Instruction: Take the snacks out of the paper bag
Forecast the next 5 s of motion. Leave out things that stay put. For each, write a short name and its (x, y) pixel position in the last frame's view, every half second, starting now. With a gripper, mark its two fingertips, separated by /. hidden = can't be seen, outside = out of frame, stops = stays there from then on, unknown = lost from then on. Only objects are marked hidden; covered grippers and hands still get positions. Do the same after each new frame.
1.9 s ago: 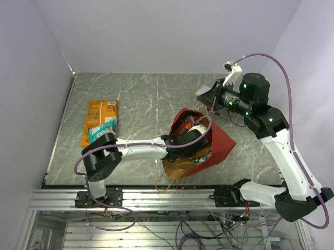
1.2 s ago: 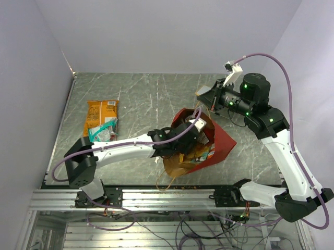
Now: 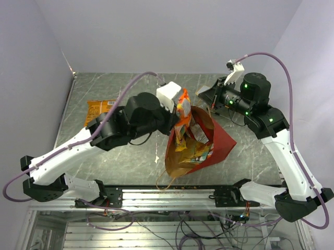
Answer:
orange and yellow fruit candy packet: (183, 115) (137, 93) (84, 106) (72, 119) (80, 129) (93, 121) (97, 117) stops
robot's left gripper: (180, 118)/(180, 118) (138, 86)/(138, 86) (84, 102)/(84, 102) (70, 117)/(70, 117) (83, 122)/(83, 122) (98, 111)/(98, 111) (102, 108)/(118, 103) (161, 121)/(176, 120) (183, 147)/(195, 155) (191, 154)/(195, 158) (181, 159)/(187, 167)
robot's right gripper: (199, 94)/(200, 94) (199, 95)/(199, 95) (199, 95)/(200, 94) (200, 94)/(200, 94) (203, 96)/(203, 96) (203, 96)/(203, 96) (205, 98)/(205, 98) (205, 102)/(206, 101) stops

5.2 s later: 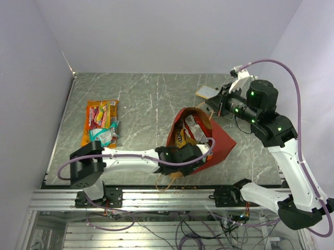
tan and teal chips bag: (195, 152) (196, 149) (197, 147) (202, 143) (203, 143) (203, 143) (205, 141) (195, 130) (178, 112) (156, 98) (112, 92)
robot's left gripper: (184, 157)/(190, 167) (190, 155)/(192, 158) (189, 151)/(189, 151) (191, 142)/(191, 142) (189, 147)/(191, 150) (191, 153)/(191, 153) (188, 142)/(188, 142) (183, 140)/(183, 140) (160, 115)/(160, 115) (133, 96)/(133, 96) (104, 91)/(104, 91)

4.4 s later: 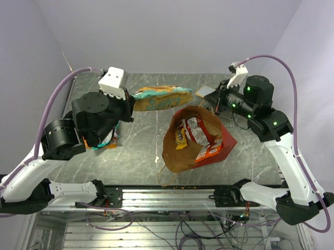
tan and teal chips bag: (162, 98) (118, 93) (85, 98) (83, 120) (92, 129) (96, 133) (94, 133) (93, 132) stops
robot's left gripper: (135, 96)/(135, 96) (110, 90)/(110, 90) (68, 99)/(68, 99) (71, 124)/(71, 124) (99, 124)/(99, 124) (109, 133)/(115, 130) (110, 125)/(124, 118) (132, 117)/(147, 112) (164, 125)/(174, 126) (184, 153)/(189, 156) (181, 148)/(189, 154)
robot's right gripper: (205, 96)/(206, 96) (207, 98)/(207, 98) (207, 100)/(207, 100) (208, 103)/(208, 103) (210, 103)/(210, 103) (210, 103)/(211, 103) (211, 103)/(211, 102) (208, 104)/(209, 104) (202, 108)/(202, 107) stops

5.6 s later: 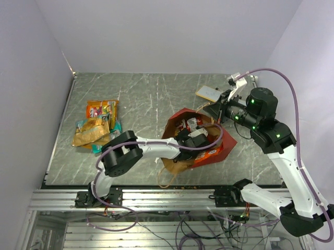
yellow M&M's packet: (181, 136) hidden (188, 135) hidden hidden (90, 128) (88, 127) (85, 126) stops
robot's left gripper: (177, 140)/(185, 148) (181, 140)/(181, 140) (183, 144)/(183, 144) (149, 112)/(149, 112) (89, 105)/(89, 105) (94, 128)/(94, 128) (99, 125)/(108, 125) (103, 119)/(115, 116) (131, 118)/(143, 117) (176, 146)/(187, 155) (187, 147)/(194, 159)

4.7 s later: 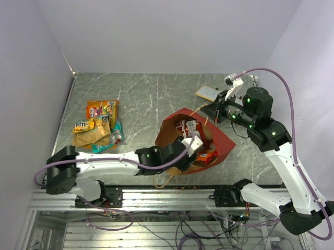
red Doritos bag: (194, 134) (193, 133) (192, 132) (192, 132) (192, 135) (193, 138) (190, 128) (187, 109) (144, 98) (108, 90) (106, 92)
small red snack packet: (211, 157) (212, 156) (215, 151) (213, 154) hidden (210, 154) (213, 152) stops
robot's left gripper: (184, 149)/(192, 160) (188, 142)/(196, 154) (196, 132)/(201, 141) (197, 134)/(197, 134) (193, 139)/(193, 139) (190, 144)/(190, 144) (191, 133)/(191, 133) (181, 102)/(181, 102) (143, 75)/(143, 75) (100, 84)/(100, 84) (100, 86)/(100, 86)
robot's right gripper: (201, 108)/(202, 108) (201, 108)/(201, 108) (200, 109)/(200, 109) (201, 109)/(201, 108) (202, 106)/(202, 106) (212, 95)/(212, 95) (213, 98)/(214, 98) (213, 98)/(213, 98) (212, 100)/(212, 99) stops

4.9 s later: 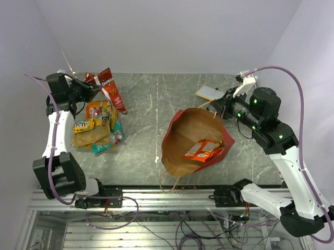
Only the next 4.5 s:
red paper bag: (196, 142) (196, 142) (196, 143) (196, 143) (193, 148) (193, 150) (194, 149) (195, 148) (196, 147) (196, 145)
tan and teal chips bag: (92, 133) (90, 135) (88, 139) (87, 141) stops
red Doritos bag: (108, 91) (98, 99) (98, 111) (99, 117) (97, 118) (94, 117) stops
orange Fox's packet with white label: (203, 150) (203, 150) (203, 150) (203, 151) (198, 154) (189, 154) (191, 152) (191, 150) (187, 148) (187, 146)
small red snack packet: (214, 152) (214, 152) (214, 152) (214, 153) (208, 159) (200, 163) (200, 162) (201, 161) (202, 158) (206, 156)
robot's left gripper: (101, 87)/(101, 87) (91, 98)/(91, 98) (89, 110)/(90, 110) (83, 128)/(90, 118) (86, 123)/(96, 111) (111, 120)/(120, 112) (148, 135)/(156, 136) (183, 162)/(190, 168) (180, 157)/(190, 166) (177, 151)/(189, 163)
robot's right gripper: (212, 101)/(212, 101) (213, 102)/(213, 102) (212, 103)/(212, 103) (211, 104)/(212, 104) (203, 117)/(204, 116) (197, 120)/(198, 120) (199, 110)/(200, 110) (202, 105)/(202, 105) stops

